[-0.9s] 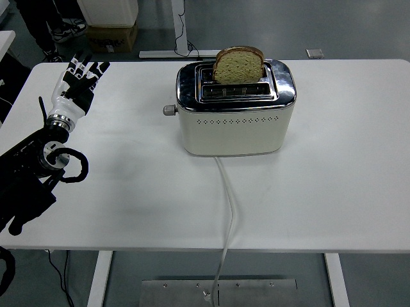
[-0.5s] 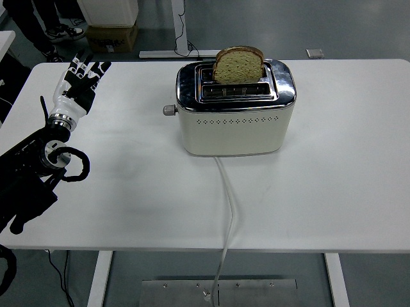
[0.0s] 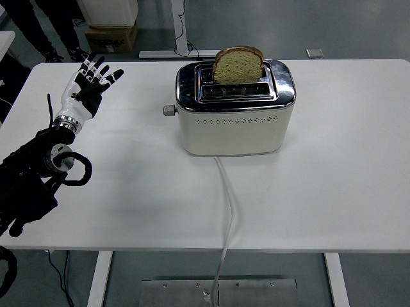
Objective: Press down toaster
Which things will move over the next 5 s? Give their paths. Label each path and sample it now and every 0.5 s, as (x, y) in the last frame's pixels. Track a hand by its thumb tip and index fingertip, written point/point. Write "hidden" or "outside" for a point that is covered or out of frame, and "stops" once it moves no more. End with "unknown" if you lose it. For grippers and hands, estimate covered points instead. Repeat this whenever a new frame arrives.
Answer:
left robot hand: (123, 71)/(94, 54) (105, 81)/(79, 49) (91, 88)/(70, 42) (98, 104)/(88, 51) (106, 118)/(107, 62) (110, 126)/(116, 68) (117, 145)/(131, 87) (126, 154)/(145, 97) (137, 159)/(157, 102) (145, 159)/(163, 103) (148, 161)/(165, 106)

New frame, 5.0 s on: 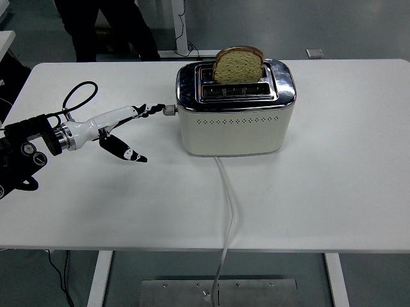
grey toaster lever: (170, 111) (170, 111) (170, 114) (172, 119) (172, 122) (172, 125) (171, 117) (170, 111) stops
slice of bread: (239, 68) (239, 68) (239, 73) (239, 79) (239, 83) (239, 84) (239, 74) (239, 68) stops
left robot hand: (147, 161)/(165, 106) (149, 161)/(167, 106) (153, 164)/(170, 109) (153, 170)/(170, 116) (154, 173)/(171, 119) (154, 176)/(171, 123) (152, 178)/(167, 125) (145, 166)/(153, 114) (133, 141)/(128, 93) (118, 114)/(101, 73) (102, 86)/(76, 58)

